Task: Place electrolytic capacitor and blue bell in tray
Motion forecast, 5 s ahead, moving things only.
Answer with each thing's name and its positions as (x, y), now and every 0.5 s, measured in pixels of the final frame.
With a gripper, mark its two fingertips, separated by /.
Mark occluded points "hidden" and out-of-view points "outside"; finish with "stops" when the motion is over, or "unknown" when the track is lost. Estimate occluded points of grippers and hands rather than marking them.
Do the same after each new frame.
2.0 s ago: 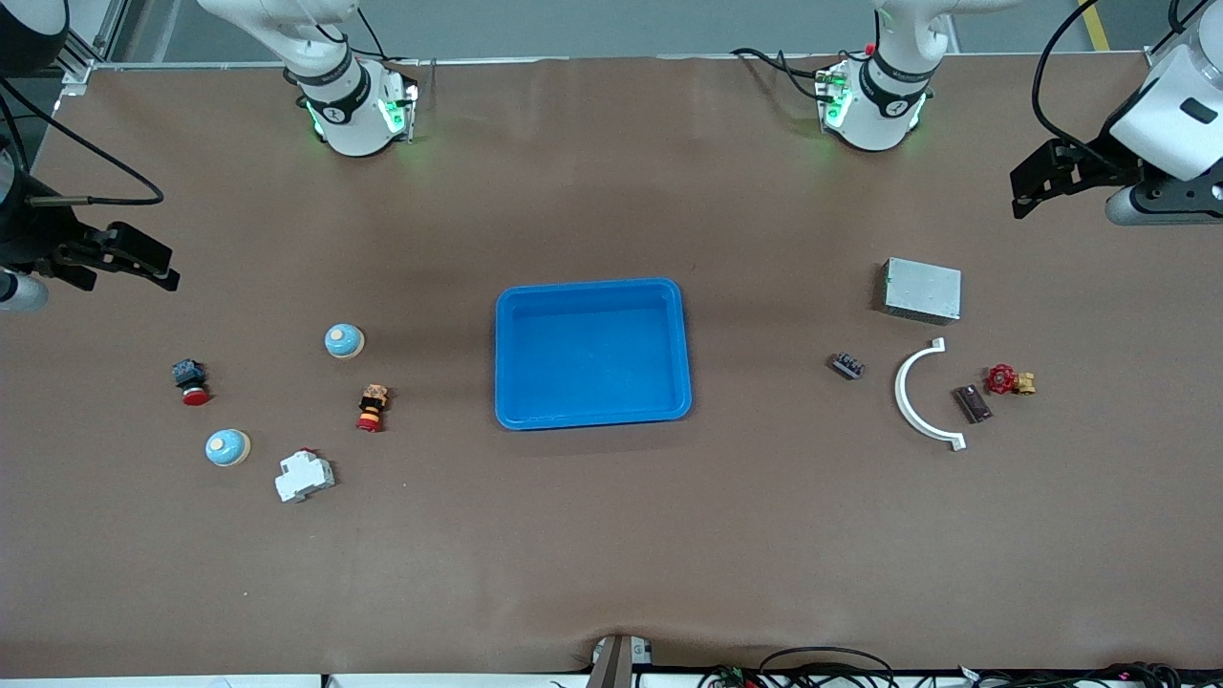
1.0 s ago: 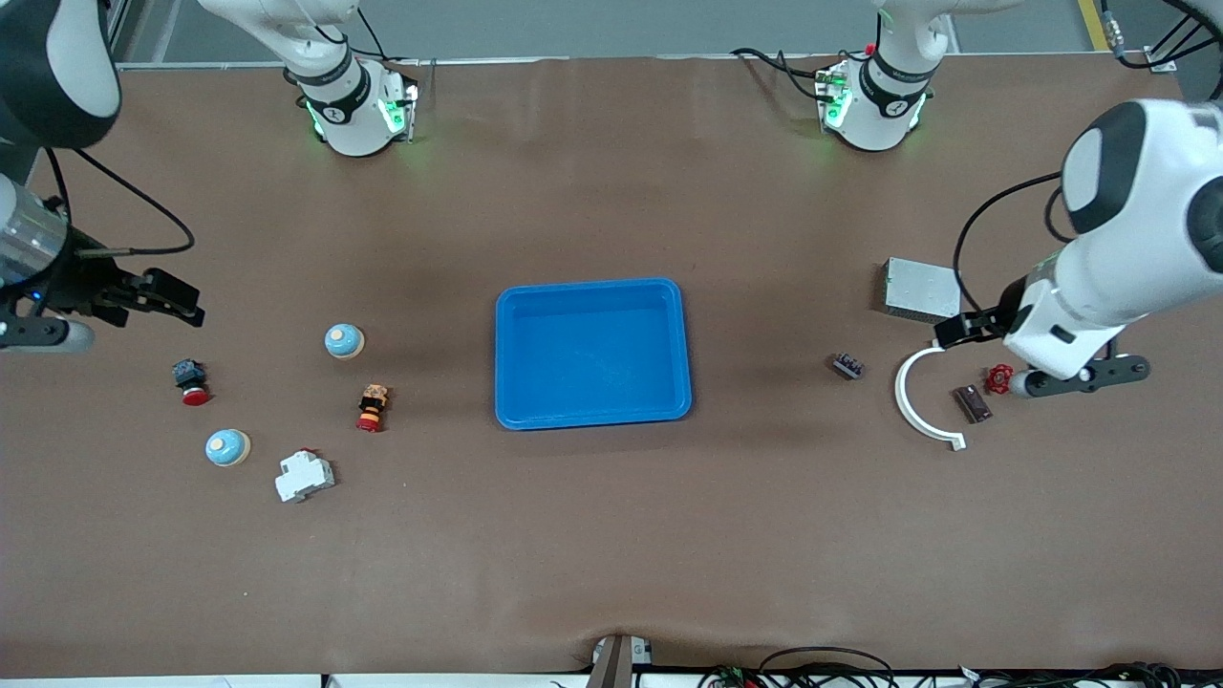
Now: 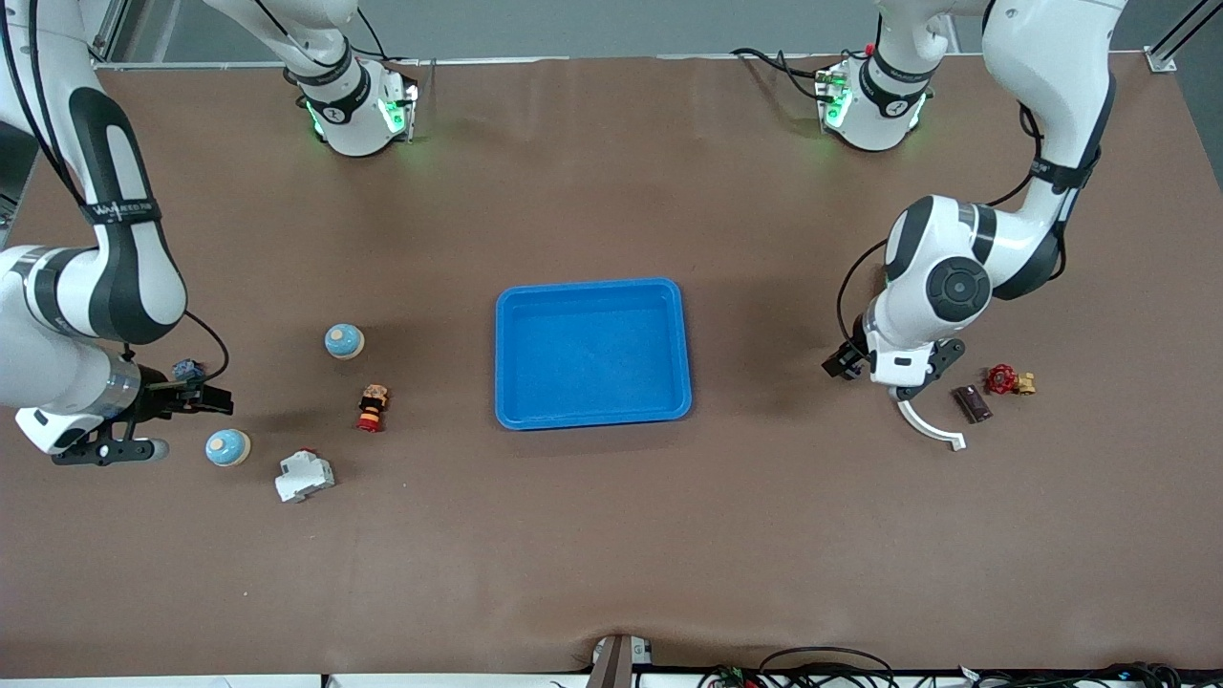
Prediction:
blue bell: (227, 447) (227, 447) (227, 447) (227, 447) (227, 447) (226, 447) (227, 436) (229, 409) (324, 363) (414, 335) (479, 328)
black capacitor with grey stripe: (847, 365) (847, 365) (847, 365) hidden hidden hidden hidden (646, 350) stops
robot's left gripper: (833, 364)/(870, 332) (835, 376)/(862, 344) (839, 373)/(855, 353) (826, 374)/(837, 361) (747, 371)/(758, 357) (651, 356)/(661, 343) (635, 358)/(651, 337) (663, 412)/(689, 367) (792, 428)/(829, 387) (877, 428)/(920, 392) (938, 415)/(982, 383)
robot's right gripper: (171, 413)/(228, 409) (176, 431)/(230, 424) (190, 449)/(243, 441) (192, 453)/(244, 444) (199, 453)/(249, 445) (199, 453)/(249, 444) (208, 450)/(243, 443) (211, 407)/(250, 408) (301, 357)/(339, 369) (405, 328)/(439, 343) (462, 314)/(495, 331)

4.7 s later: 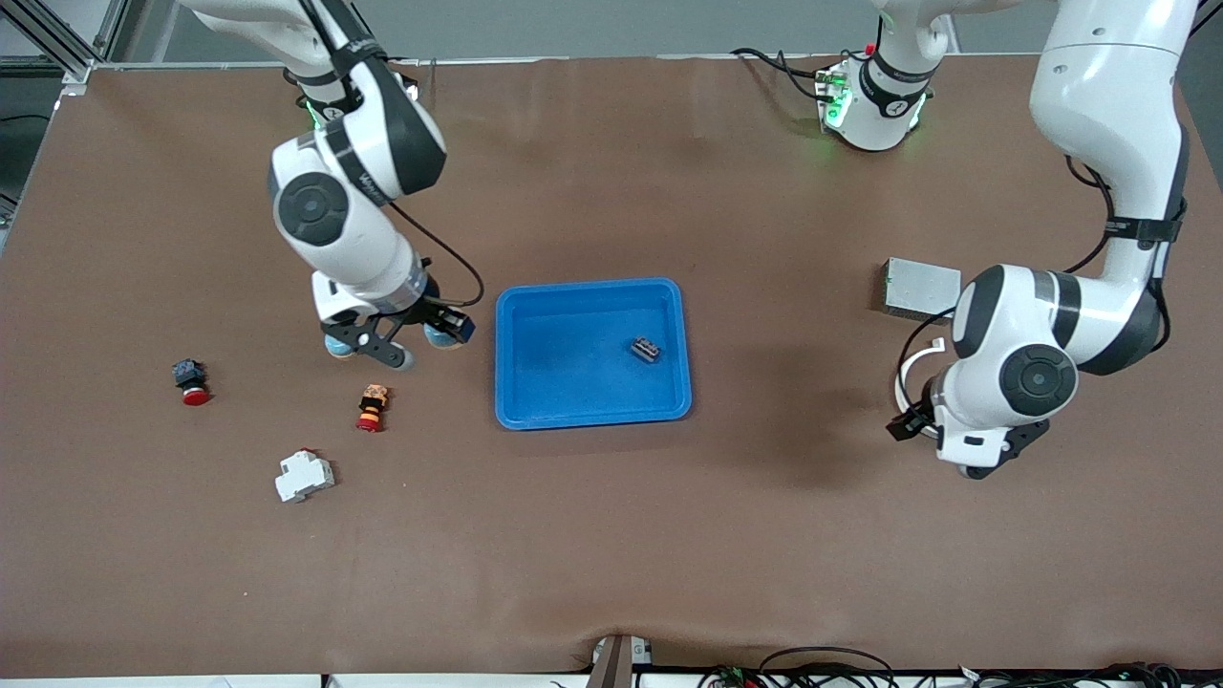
blue bell: (445, 329) (499, 327) (526, 333) (538, 335) (548, 337) stops
robot's left gripper: (902, 423)/(946, 389) (948, 414)/(992, 383) (954, 406)/(993, 381) (951, 402)/(982, 383) (956, 400)/(971, 390) (947, 397)/(964, 387) (859, 382)/(877, 373) (720, 349)/(735, 338) (643, 329)/(655, 316) (627, 355)/(637, 341) (616, 380)/(623, 365)
robot's right gripper: (429, 320)/(463, 335) (484, 316)/(515, 333) (511, 326)/(539, 343) (523, 323)/(551, 341) (539, 324)/(566, 341) (532, 326)/(568, 351) (489, 340)/(535, 363) (380, 358)/(434, 369) (305, 363)/(358, 367) (304, 350)/(355, 352) (299, 346)/(348, 348)

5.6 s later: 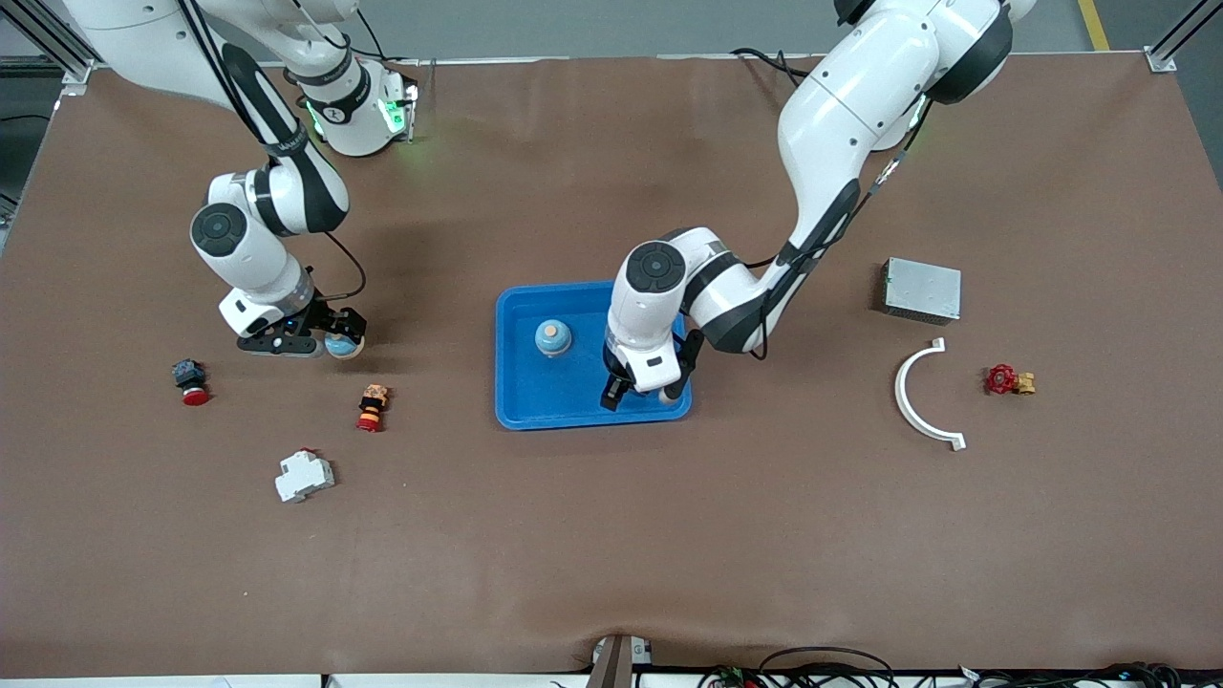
blue bell: (344, 340) (344, 340) (361, 340) (385, 340) (408, 340) (473, 342) (540, 359) (545, 371) (552, 377) stops
robot's left gripper: (611, 404)/(626, 373) (658, 436)/(688, 393) (734, 454)/(777, 415) (795, 460)/(846, 425) (833, 441)/(888, 404) (887, 413)/(948, 378) (944, 338)/(1017, 318) (978, 248)/(1055, 231) (981, 224)/(1063, 216) (1008, 209)/(1093, 200) (1045, 209)/(1132, 203)
robot's right gripper: (309, 338)/(356, 340) (315, 340)/(362, 341) (320, 341)/(364, 343) (330, 346)/(362, 346) (383, 337)/(416, 343) (455, 333)/(490, 345) (525, 350)/(557, 365) (528, 362)/(559, 376) (535, 369)/(566, 384) stops

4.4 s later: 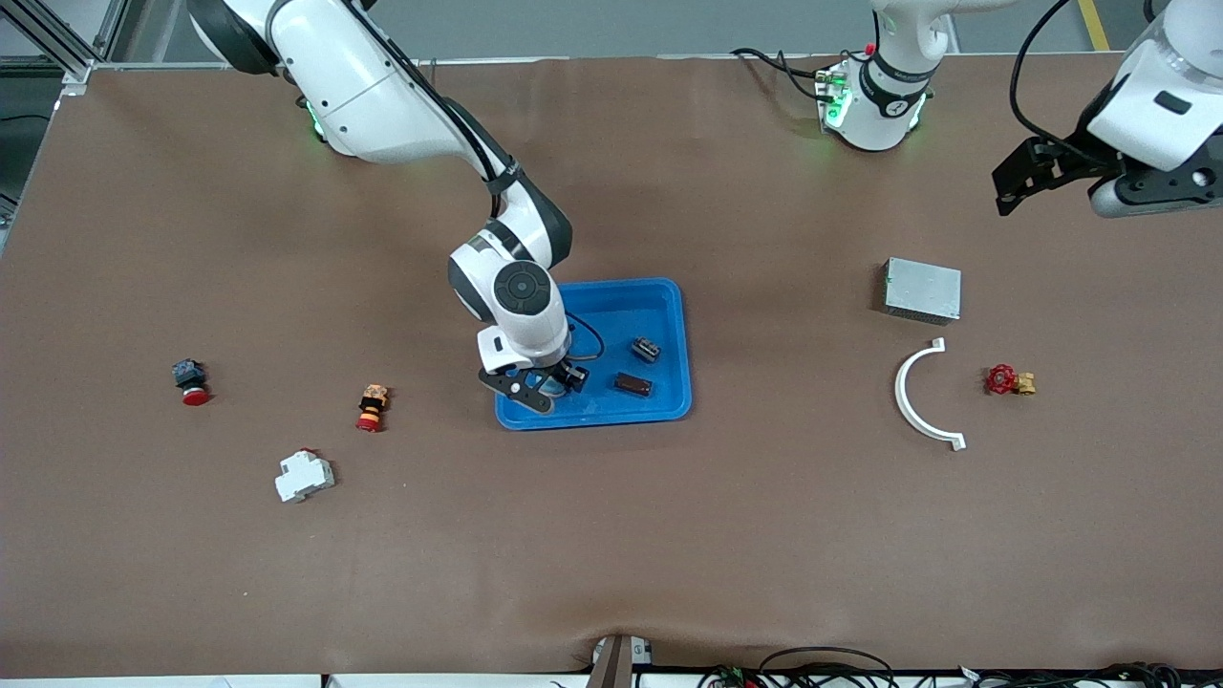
robot's left gripper: (1001, 210)/(1085, 202) (1040, 209)/(1126, 202) (1038, 208)/(1125, 203) (1025, 206)/(1109, 205) (1012, 208)/(1094, 208) stops
robot's right gripper: (539, 372)/(569, 386) (537, 369)/(572, 387) (536, 370)/(579, 393) (482, 363)/(533, 386) (355, 366)/(417, 384) (151, 375)/(225, 380) (77, 325)/(153, 330) (50, 272)/(132, 276) (62, 256)/(142, 258) stops

